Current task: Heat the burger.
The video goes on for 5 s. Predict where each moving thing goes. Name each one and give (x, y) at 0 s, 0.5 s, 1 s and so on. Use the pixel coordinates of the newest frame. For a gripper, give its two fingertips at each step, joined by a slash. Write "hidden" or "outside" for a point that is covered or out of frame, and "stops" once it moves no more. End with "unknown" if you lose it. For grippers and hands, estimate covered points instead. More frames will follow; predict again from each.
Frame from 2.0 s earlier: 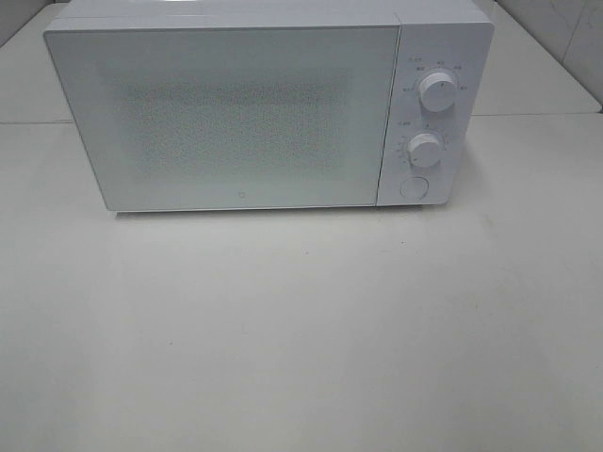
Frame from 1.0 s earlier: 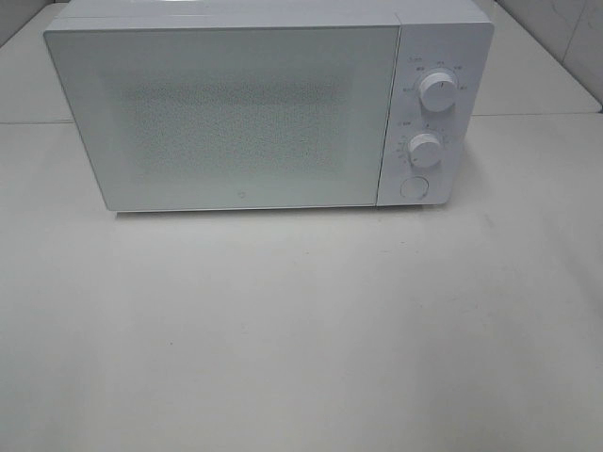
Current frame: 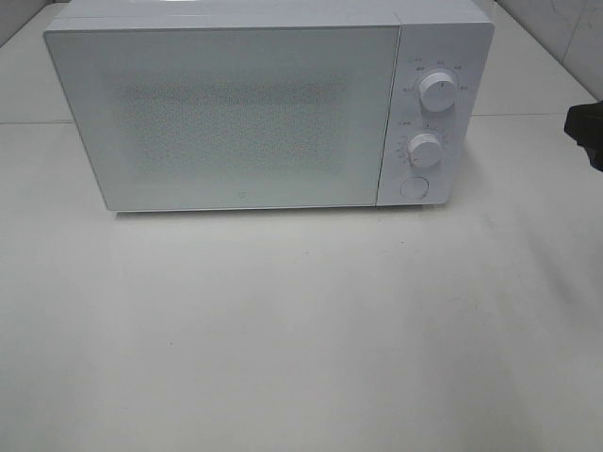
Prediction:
black robot gripper: outside outside outside (463, 201)/(485, 204) (451, 196)/(464, 206) (439, 192)/(442, 207) (430, 203)/(434, 215) (435, 204)/(438, 214) (448, 193)/(451, 202) (420, 192)/(423, 200) (413, 186)/(415, 193)

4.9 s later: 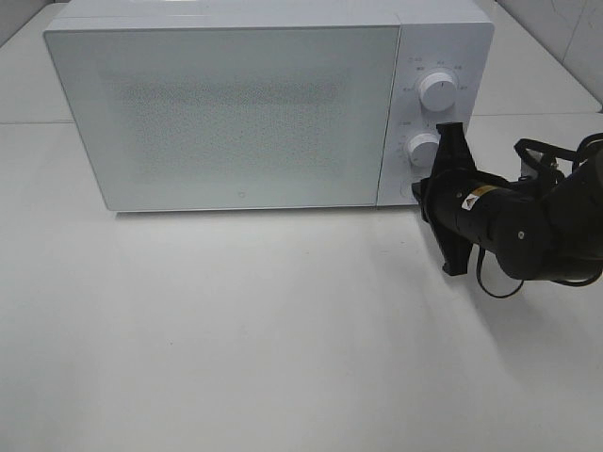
white microwave door: (231, 121) (231, 121) (231, 121) (231, 121) (199, 161) (167, 202) (157, 206) (151, 209) stops
black robot gripper: (413, 186)/(416, 193) (412, 186)/(415, 193) (410, 184)/(413, 191) (406, 182)/(409, 189) (404, 183)/(407, 190) (402, 184)/(405, 191) (403, 183)/(406, 191) (404, 193)/(407, 200) (405, 218)/(409, 225) (415, 158)/(423, 204) (427, 190)/(449, 233)

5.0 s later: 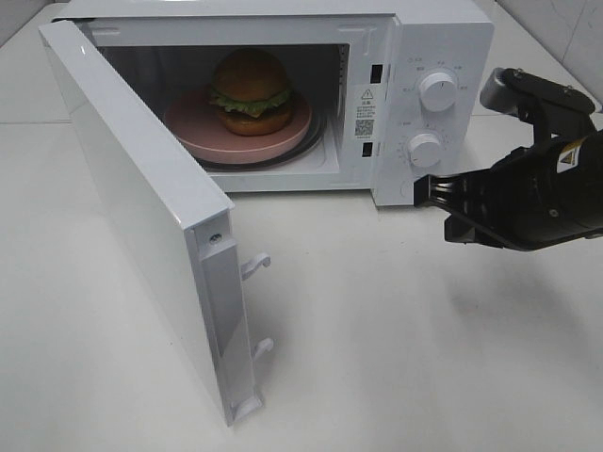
black robot gripper: (427, 190)/(449, 233) (472, 204)/(471, 239) (495, 174)/(489, 229) (495, 142)/(490, 214) (492, 134)/(487, 231) (461, 120)/(455, 253) (384, 106)/(386, 236) (315, 90)/(321, 207) (274, 80)/(280, 186) (251, 82)/(256, 181) (235, 98)/(238, 184)

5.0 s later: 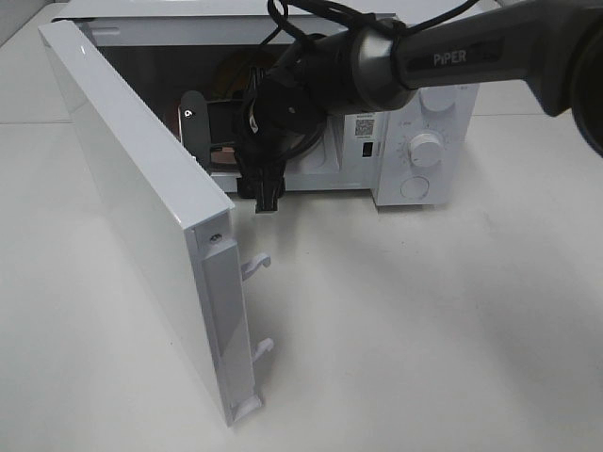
pink plate: (237, 122) (237, 122) (237, 124) (245, 128) (248, 132) (251, 137) (263, 135) (264, 147) (264, 153) (263, 154) (275, 157)
burger with lettuce: (251, 92) (251, 92) (250, 94) (256, 99) (252, 101) (231, 104) (225, 113) (231, 123) (234, 125) (234, 121) (245, 122)
black robot gripper: (235, 98)/(238, 184) (233, 105)/(236, 186) (236, 149)/(236, 162) (239, 154)/(240, 167) (249, 160)/(251, 173) (269, 165)/(273, 177) (294, 162)/(299, 174) (293, 175)/(297, 187) (292, 181)/(295, 193) (290, 182)/(292, 194) (308, 188)/(310, 202)

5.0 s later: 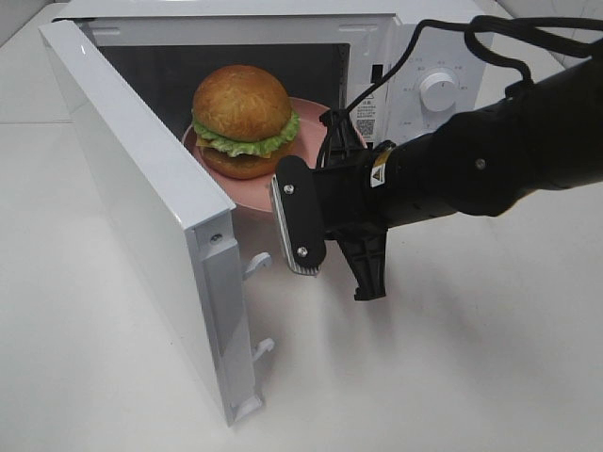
pink plate: (275, 157) (310, 177) (342, 189) (374, 209) (421, 207) (548, 209) (601, 212) (601, 198) hidden hidden (601, 320)
burger with lettuce: (245, 122) (281, 134) (313, 141) (340, 158) (387, 150) (517, 145) (601, 153) (601, 133) hidden hidden hidden
black robot gripper: (308, 188)/(310, 202) (343, 217)/(345, 232) (373, 238)/(376, 255) (401, 268)/(407, 288) (445, 271)/(450, 295) (559, 270)/(562, 297) outside outside (601, 325)/(601, 347) (601, 332)/(601, 351) (567, 330)/(569, 347)

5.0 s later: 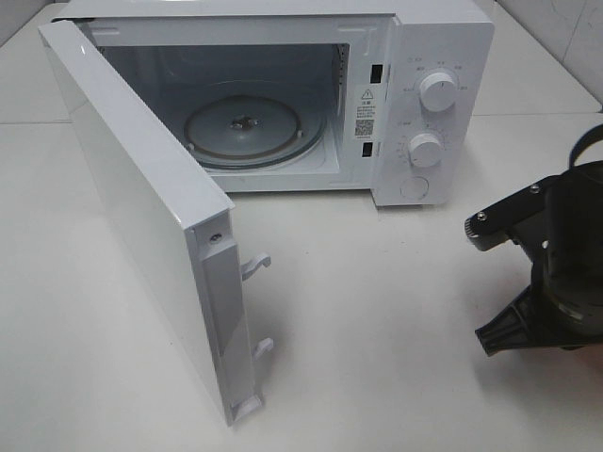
black robot gripper: (567, 330)/(569, 347) (554, 329)/(555, 347) (538, 321)/(543, 344) (515, 285)/(532, 329) (497, 256)/(524, 317) outside outside outside outside outside outside

